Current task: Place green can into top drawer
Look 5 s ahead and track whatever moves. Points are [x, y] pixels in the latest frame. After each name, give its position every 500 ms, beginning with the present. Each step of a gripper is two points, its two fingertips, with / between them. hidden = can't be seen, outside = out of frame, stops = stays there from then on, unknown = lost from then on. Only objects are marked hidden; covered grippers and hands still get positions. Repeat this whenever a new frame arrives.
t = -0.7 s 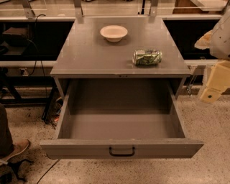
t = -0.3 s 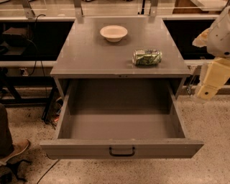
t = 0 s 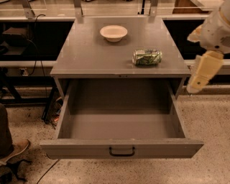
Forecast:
green can: [147, 57] [147, 57] [147, 57] [147, 58] [147, 58] [146, 58] [151, 55] [158, 55] [160, 60] [156, 69] [148, 86]
robot gripper with yellow fingers: [192, 92]/[188, 39] [177, 74]/[174, 33] [164, 68]/[163, 33] [155, 68]/[155, 36] [152, 68]/[153, 43] [149, 68]/[150, 49] [153, 66]/[155, 48] [160, 67]/[162, 46] [162, 73]/[164, 51] [158, 82]/[160, 61] [149, 98]/[153, 79]

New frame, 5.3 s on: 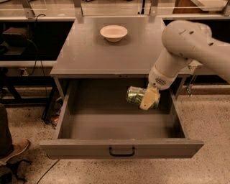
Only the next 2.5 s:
green can: [143, 97] [135, 102] [127, 106] [121, 111] [120, 113] [119, 116]
robot gripper with yellow fingers: [143, 109]/[148, 91] [134, 113]/[140, 97] [126, 117]/[132, 102] [119, 121]/[126, 106] [117, 125]/[126, 106] [115, 129]/[126, 106]

